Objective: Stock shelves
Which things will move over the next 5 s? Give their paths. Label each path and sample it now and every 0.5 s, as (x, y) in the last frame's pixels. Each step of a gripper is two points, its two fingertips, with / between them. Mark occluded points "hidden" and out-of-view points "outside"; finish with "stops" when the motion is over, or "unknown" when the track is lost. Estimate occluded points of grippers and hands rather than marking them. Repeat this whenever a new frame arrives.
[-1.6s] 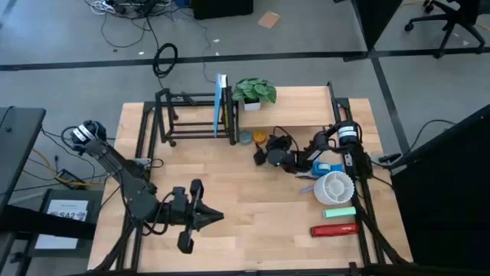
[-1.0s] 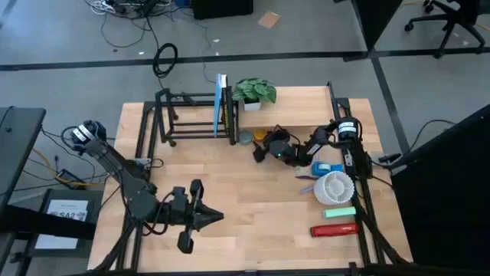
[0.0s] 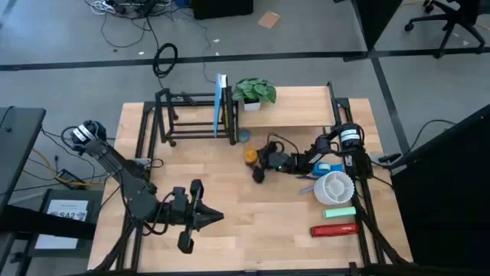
left gripper: (224, 215)/(224, 217) (221, 218)/(221, 220) (217, 222)/(217, 224) (205, 221)/(204, 225) (188, 218)/(186, 223) (170, 215)/(168, 222) (168, 210)/(172, 219) (166, 208)/(174, 217) (166, 206)/(179, 216) (187, 202)/(198, 214) (212, 201)/(219, 217)
right gripper: (247, 163)/(253, 151) (230, 182)/(235, 169) (214, 200)/(216, 187) (209, 211)/(209, 197) (210, 217)/(210, 201) (212, 223)/(211, 205) (217, 215)/(216, 197) (221, 211)/(220, 192) (231, 204)/(232, 186) (244, 185)/(250, 170) (251, 166)/(261, 155)

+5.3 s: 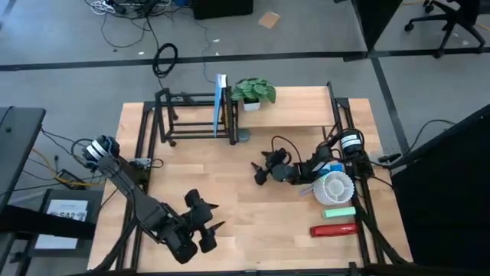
left gripper: (219, 205)/(226, 222) (222, 203)/(228, 218) (224, 201)/(231, 216) (225, 201)/(232, 217) (226, 202)/(232, 217) (226, 203)/(233, 218) (227, 203)/(234, 219) stops
right gripper: (250, 163)/(260, 152) (248, 151)/(257, 140) (244, 146)/(252, 134) (242, 159)/(246, 145) (249, 145)/(256, 135) (249, 136)/(255, 130) (248, 145)/(250, 141) (244, 143)/(246, 139) (240, 138)/(242, 133) (245, 146)/(247, 142) (253, 155)/(254, 152)

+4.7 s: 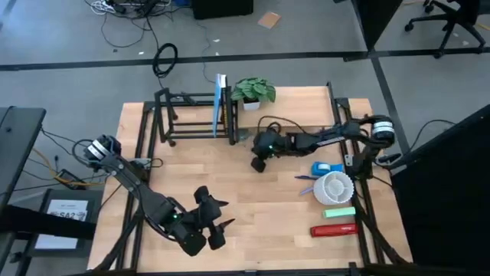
plant in white pot: (253, 94) (253, 94) (253, 94) (253, 94) (253, 94) (253, 94) (253, 94) (253, 94) (258, 93) (261, 93) (264, 93)
black metal book rack: (196, 117) (196, 117) (196, 117) (196, 117) (196, 117) (196, 117) (196, 117) (196, 117) (200, 114) (203, 113) (206, 113)
blue book: (217, 104) (217, 104) (217, 104) (217, 104) (217, 104) (218, 104) (218, 104) (218, 103) (222, 102) (226, 102) (228, 100)
black book with yellow lettering: (225, 105) (225, 105) (225, 105) (225, 105) (225, 105) (225, 105) (225, 105) (225, 105) (228, 103) (232, 102) (235, 101)
left gripper: (229, 203)/(235, 219) (230, 199)/(237, 215) (229, 191)/(236, 205) (222, 176)/(230, 186) (216, 162)/(224, 166) (216, 150)/(223, 153) (220, 140)/(226, 143) (224, 136)/(229, 138) (229, 134)/(232, 136) (232, 134)/(235, 135) (235, 133)/(238, 135)
right gripper: (250, 151)/(251, 148) (255, 158)/(256, 155) (256, 159)/(258, 156) (252, 154)/(255, 147) (248, 148)/(253, 138) (246, 146)/(252, 134) (245, 146)/(251, 135) (245, 146)/(251, 135) (246, 145)/(252, 135) (251, 144)/(258, 135) (257, 142)/(265, 134)

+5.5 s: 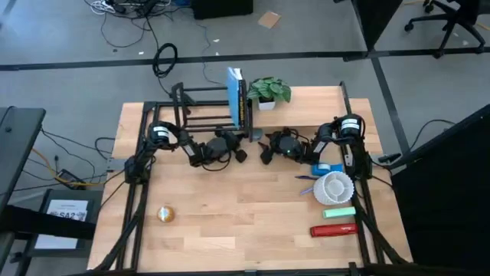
teal-lidded jar: (256, 135) (256, 135) (257, 135) (257, 135) (258, 135) (259, 135) (259, 136) (259, 142) (259, 148) stops
left gripper: (241, 133)/(244, 135) (245, 135)/(248, 137) (245, 133)/(248, 135) (244, 132)/(247, 134) (244, 132)/(247, 134) (244, 132)/(247, 134) (244, 132)/(247, 135) (245, 133)/(248, 136) (247, 136)/(249, 139) (246, 140)/(248, 143) (247, 142)/(249, 145)
right gripper: (257, 142)/(265, 134) (257, 141)/(265, 134) (258, 141)/(265, 134) (258, 141)/(266, 133) (257, 142)/(267, 131) (254, 144)/(265, 130) (254, 145)/(265, 131) (257, 149)/(266, 138) (259, 160)/(266, 146) stops

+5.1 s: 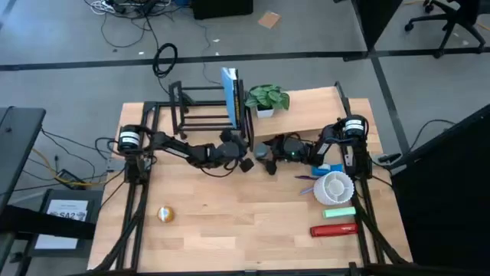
teal-lidded jar: (261, 152) (261, 154) (262, 162) (263, 170) (263, 172) (257, 178) (240, 187) (215, 198) hidden hidden hidden
left gripper: (247, 143)/(250, 145) (251, 160)/(253, 162) (250, 159)/(252, 161) (248, 147)/(249, 150) (249, 141)/(251, 143) (253, 158)/(254, 161) (233, 181)/(234, 184) (219, 190)/(221, 193) (219, 191)/(220, 194) (218, 195)/(220, 198) (195, 202)/(204, 210)
right gripper: (256, 159)/(263, 143) (255, 160)/(262, 146) (256, 169)/(264, 154) (257, 177)/(265, 161) (256, 180)/(264, 164) (251, 186)/(257, 169) (235, 195)/(238, 178) (212, 207)/(212, 191) (205, 205)/(203, 188) (214, 192)/(214, 175) (235, 179)/(240, 163)

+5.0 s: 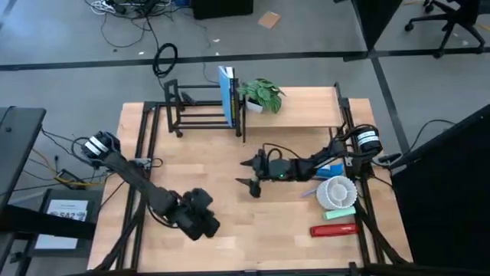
plant in white pot: (261, 96) (261, 96) (261, 96) (260, 95) (259, 94) (258, 90) (255, 91) (255, 91) (256, 89) (257, 86) (258, 84)
left gripper: (195, 202)/(204, 210) (189, 199)/(196, 207) (194, 193)/(199, 199) (211, 191)/(212, 193) (218, 196)/(219, 198) (220, 197)/(221, 199) stops
right gripper: (235, 179)/(240, 163) (238, 183)/(242, 167) (246, 172)/(251, 156) (258, 141)/(267, 124) (261, 120)/(272, 104) (260, 112)/(271, 95) (263, 124)/(266, 104) (255, 122)/(258, 102) (255, 115)/(257, 97) (257, 108)/(258, 93) (259, 103)/(259, 89)

